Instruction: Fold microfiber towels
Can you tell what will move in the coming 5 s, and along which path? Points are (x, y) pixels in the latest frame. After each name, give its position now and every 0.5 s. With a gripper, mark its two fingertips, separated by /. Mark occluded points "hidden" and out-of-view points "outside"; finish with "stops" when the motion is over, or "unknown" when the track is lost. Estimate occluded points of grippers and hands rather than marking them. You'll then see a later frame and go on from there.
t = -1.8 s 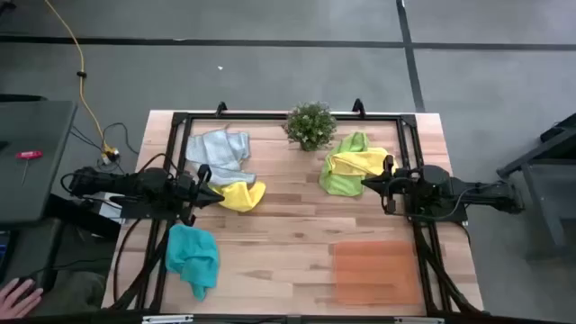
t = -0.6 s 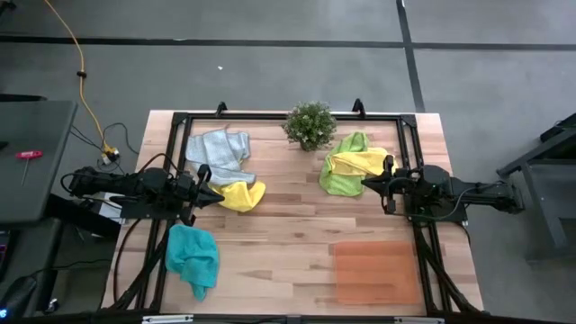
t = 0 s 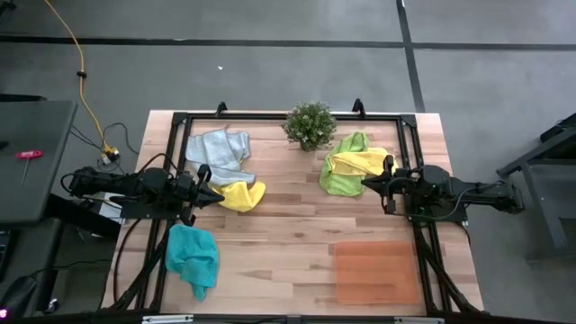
robot's left gripper: (224, 200)/(224, 200) (224, 200)/(224, 200) (224, 200)/(224, 200) (224, 200)/(224, 200) (224, 200)/(224, 200) (224, 200)/(224, 200) (224, 200)/(224, 200) (224, 200)/(224, 200) (219, 184)/(219, 184) (211, 166)/(211, 166) (227, 176)/(227, 176)
robot's right gripper: (361, 182)/(361, 182) (361, 182)/(361, 182) (361, 182)/(361, 182) (361, 182)/(361, 182) (361, 182)/(361, 182) (361, 182)/(361, 182) (361, 182)/(361, 182) (362, 176)/(362, 176) (397, 134)/(397, 134) (363, 153)/(363, 153) (379, 178)/(387, 170)

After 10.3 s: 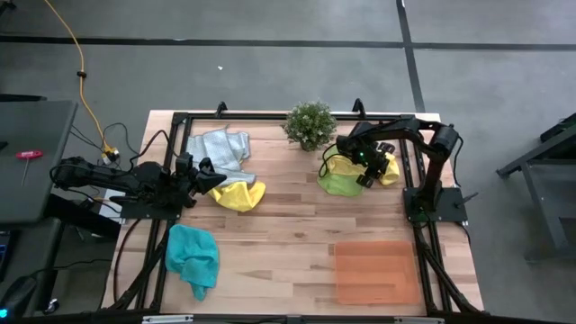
yellow microfiber towel: (364, 166) (360, 175) (356, 184) (350, 195) (339, 207) (335, 212) (335, 212) (335, 212) (327, 210) (308, 207) (300, 184)
green microfiber towel: (344, 167) (341, 168) (339, 169) (337, 169) (335, 169) (335, 169) (335, 169) (335, 169) (331, 170) (322, 173) (319, 174)
robot's left gripper: (227, 178)/(227, 178) (227, 178)/(227, 178) (227, 175)/(227, 176) (259, 186)/(259, 188) (292, 197)/(293, 208) (312, 195)/(310, 208) (315, 186)/(314, 199) (313, 185)/(313, 191) (312, 192)/(312, 193) (281, 177)/(281, 177) (252, 179)/(252, 179)
robot's right gripper: (383, 179)/(384, 176) (387, 176)/(387, 176) (359, 179)/(359, 179) (325, 207)/(325, 207) (328, 218)/(328, 218) (327, 217)/(327, 217) (326, 217)/(326, 217) (326, 217)/(326, 217) (329, 219)/(329, 219) (328, 199)/(328, 199) (337, 161)/(337, 161)

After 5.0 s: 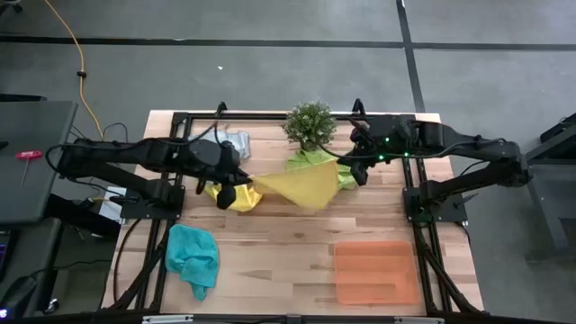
yellow microfiber towel: (300, 184) (283, 184) (284, 216) (284, 220) (284, 223) (289, 182) (289, 188) (286, 212) (286, 224) stops
robot's left gripper: (252, 179)/(252, 179) (242, 186)/(242, 186) (241, 243)/(241, 243) (238, 249)/(238, 249) (240, 226)/(240, 226) (252, 145)/(252, 145) (252, 199)/(252, 199) (243, 248)/(243, 248) (251, 232)/(251, 232) (248, 218)/(248, 218) (248, 215)/(248, 216)
robot's right gripper: (337, 161)/(337, 161) (336, 168)/(336, 168) (338, 231)/(338, 231) (330, 236)/(330, 236) (333, 212)/(333, 212) (340, 150)/(340, 150) (336, 209)/(336, 209) (338, 248)/(338, 248) (329, 226)/(329, 226) (333, 213)/(333, 213) (330, 212)/(330, 212)

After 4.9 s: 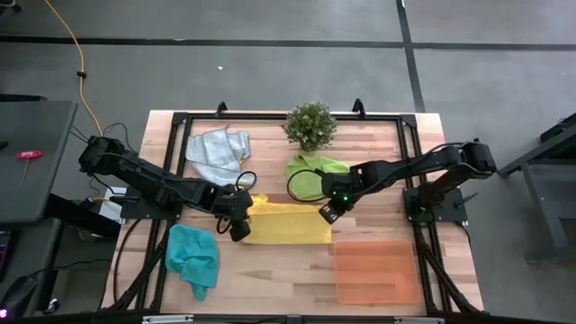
robot's left gripper: (248, 217)/(248, 217) (248, 210)/(249, 214) (242, 207)/(244, 214) (245, 222)/(244, 230) (250, 235)/(248, 243) (249, 235)/(249, 240) (249, 237)/(249, 237) (249, 237)/(249, 237) (250, 239)/(250, 239) (245, 247)/(245, 247) (244, 249)/(244, 249)
robot's right gripper: (331, 212)/(331, 212) (330, 212)/(330, 212) (327, 208)/(331, 204) (332, 203)/(337, 194) (333, 203)/(338, 194) (317, 218)/(318, 208) (320, 249)/(318, 238) (323, 249)/(323, 237) (323, 244)/(323, 239) (322, 240)/(322, 240) (322, 237)/(322, 237)

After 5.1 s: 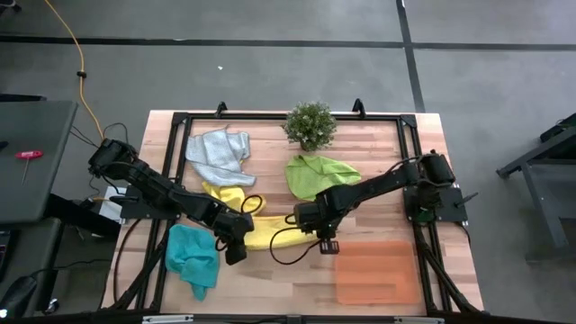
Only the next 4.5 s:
yellow microfiber towel: (283, 231) (283, 230) (283, 230) (284, 227) (285, 224) stops
robot's left gripper: (244, 249)/(244, 249) (247, 246)/(247, 246) (248, 244)/(248, 244) (252, 230)/(252, 230) (251, 228)/(251, 228) (249, 227)/(249, 227) (248, 227)/(248, 227) (246, 220)/(250, 225) (242, 200)/(246, 208) (243, 214)/(246, 222)
robot's right gripper: (322, 236)/(322, 236) (321, 232)/(321, 232) (322, 234)/(322, 234) (329, 228)/(329, 228) (325, 226)/(325, 226) (321, 217)/(321, 217) (318, 211)/(323, 203) (319, 206)/(323, 196) (332, 208)/(336, 198) (330, 216)/(337, 212)

